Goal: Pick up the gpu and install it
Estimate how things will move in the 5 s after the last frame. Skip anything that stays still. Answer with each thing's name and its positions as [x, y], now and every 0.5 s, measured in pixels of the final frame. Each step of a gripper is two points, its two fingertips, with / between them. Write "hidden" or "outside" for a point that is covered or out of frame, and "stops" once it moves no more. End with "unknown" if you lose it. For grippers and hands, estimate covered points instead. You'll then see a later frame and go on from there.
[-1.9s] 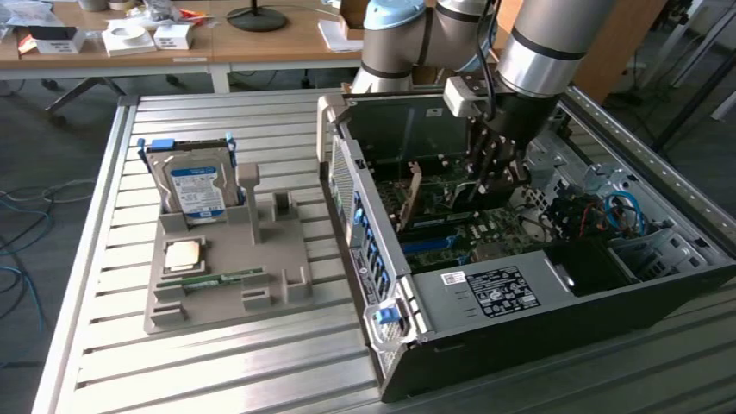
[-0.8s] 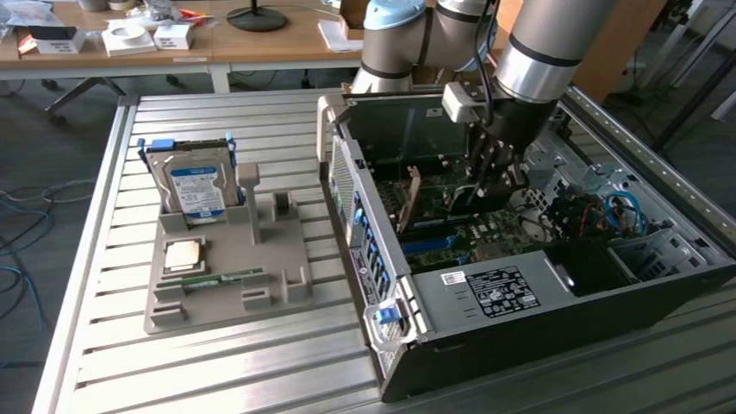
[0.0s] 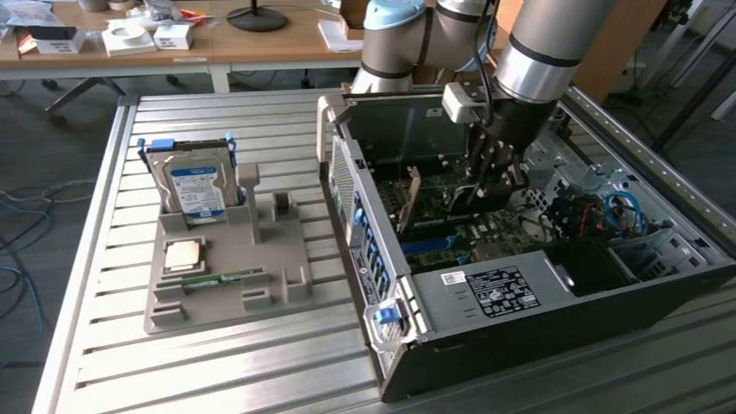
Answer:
graphics card with metal bracket: [454, 198] [453, 199] [452, 199] [450, 200] [449, 201] [449, 204] [444, 204] stops

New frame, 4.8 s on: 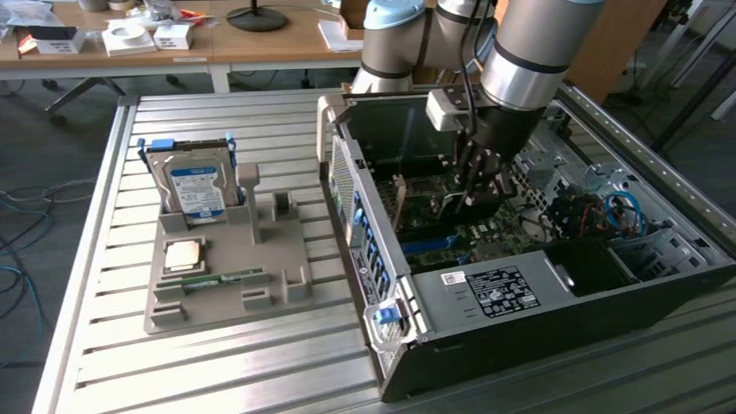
graphics card with metal bracket: [440, 206] [440, 207] [439, 209] [438, 210] [437, 212] [436, 213] [432, 214] [431, 215] stops
gripper: [459, 200]/[464, 209] [459, 202]/[463, 211] [458, 202]/[463, 211] [457, 203]/[462, 212] [456, 207]/[460, 216] [455, 207]/[460, 216] [452, 208]/[457, 217] [451, 209]/[455, 218] stops

